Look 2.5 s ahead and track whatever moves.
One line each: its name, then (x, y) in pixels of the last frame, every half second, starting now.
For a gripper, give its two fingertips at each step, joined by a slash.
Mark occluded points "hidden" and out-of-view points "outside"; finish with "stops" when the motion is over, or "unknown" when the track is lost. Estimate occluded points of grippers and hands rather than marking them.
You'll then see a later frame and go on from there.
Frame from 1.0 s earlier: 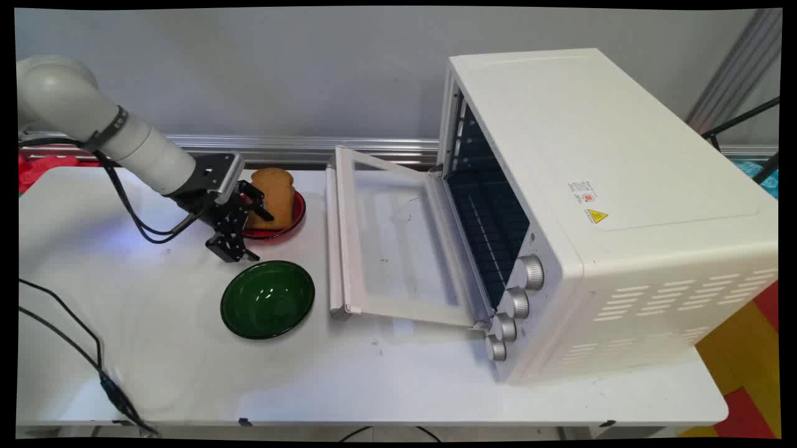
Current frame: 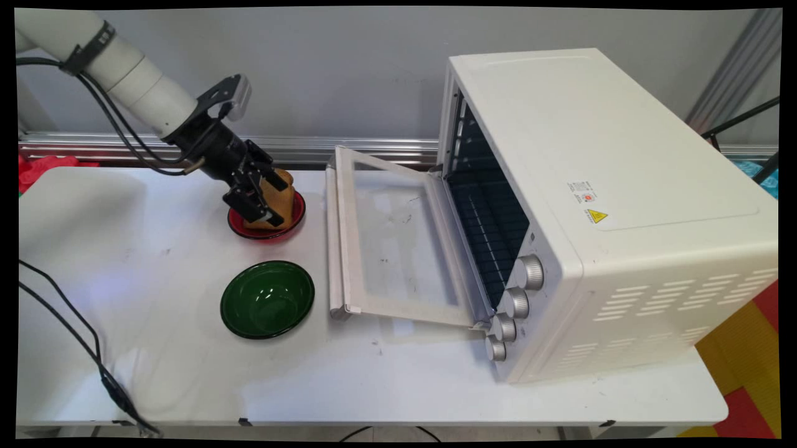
white oven door with glass window: (397, 238) (397, 238) (397, 238) (397, 238) (402, 229) (416, 216)
black robot gripper: (285, 187)/(280, 223) (297, 208)/(294, 226) (305, 227)/(301, 233) (324, 239)/(320, 246) (350, 227)/(347, 233) (375, 200)/(371, 207)

